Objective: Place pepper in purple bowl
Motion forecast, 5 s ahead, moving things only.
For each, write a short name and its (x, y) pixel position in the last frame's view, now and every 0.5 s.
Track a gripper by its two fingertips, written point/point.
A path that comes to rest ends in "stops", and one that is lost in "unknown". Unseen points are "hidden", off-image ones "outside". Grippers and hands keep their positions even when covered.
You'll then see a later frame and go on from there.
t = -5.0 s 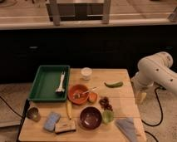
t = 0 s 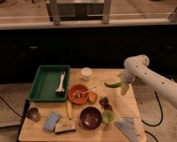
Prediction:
robot's right gripper: (123, 95)/(119, 79) (122, 95)/(118, 79) (121, 95)/(118, 80) (121, 96)/(118, 81) (120, 96)/(118, 82) (120, 97)/(117, 82) (120, 97)/(117, 83) (120, 97)/(118, 83) (120, 95)/(118, 85) (120, 91)/(120, 89) (121, 89)/(121, 88)

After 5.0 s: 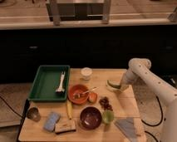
green pepper: (114, 85) (114, 87) (113, 88) (113, 90) (113, 91) (112, 92) (112, 94) (112, 95) (111, 97) (111, 98) (110, 99)
robot's right gripper: (121, 89)/(121, 88) (122, 89)/(122, 88) (122, 91)/(122, 89) (121, 92)/(121, 90) (121, 95)/(120, 89) (119, 94)/(118, 91) (117, 96)/(116, 91) (116, 99)/(115, 89) (116, 100)/(115, 85) (116, 99)/(115, 90) (119, 103)/(118, 88)

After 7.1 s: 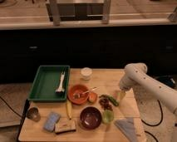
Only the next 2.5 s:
green pepper: (110, 99) (110, 99) (110, 99) (111, 97) (113, 94) (115, 96)
robot's right gripper: (118, 102)/(119, 88) (114, 103)/(116, 89) (113, 104)/(115, 91) (113, 102)/(114, 94) (114, 98)/(114, 97) (116, 94)/(116, 93)

